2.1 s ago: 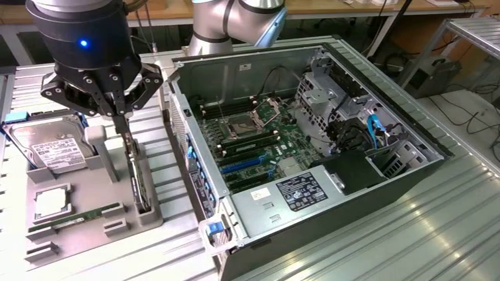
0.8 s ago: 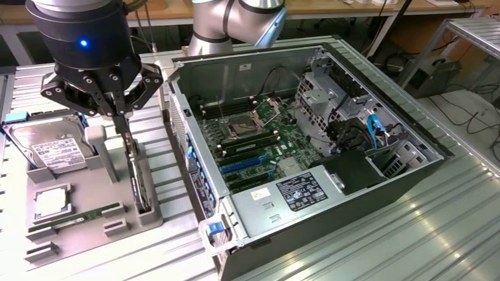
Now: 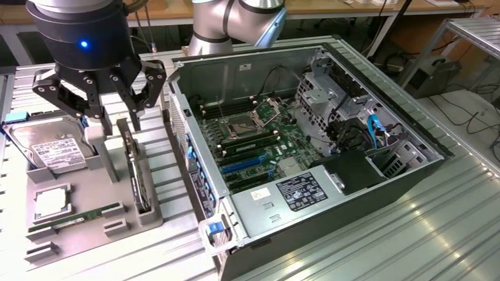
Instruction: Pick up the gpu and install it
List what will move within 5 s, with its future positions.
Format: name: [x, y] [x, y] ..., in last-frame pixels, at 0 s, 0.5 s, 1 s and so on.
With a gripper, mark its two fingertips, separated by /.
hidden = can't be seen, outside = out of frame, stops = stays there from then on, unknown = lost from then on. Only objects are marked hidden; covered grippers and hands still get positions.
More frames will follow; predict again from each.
gripper: [137, 127]/[112, 132] [138, 132]/[114, 136] [140, 138]/[116, 142] [141, 142]/[117, 146] [142, 146]/[119, 151] [143, 150]/[120, 154] [143, 153]/[121, 158] [142, 158]/[121, 163] [142, 162]/[121, 166] [143, 165]/[123, 170] [144, 167]/[124, 172]

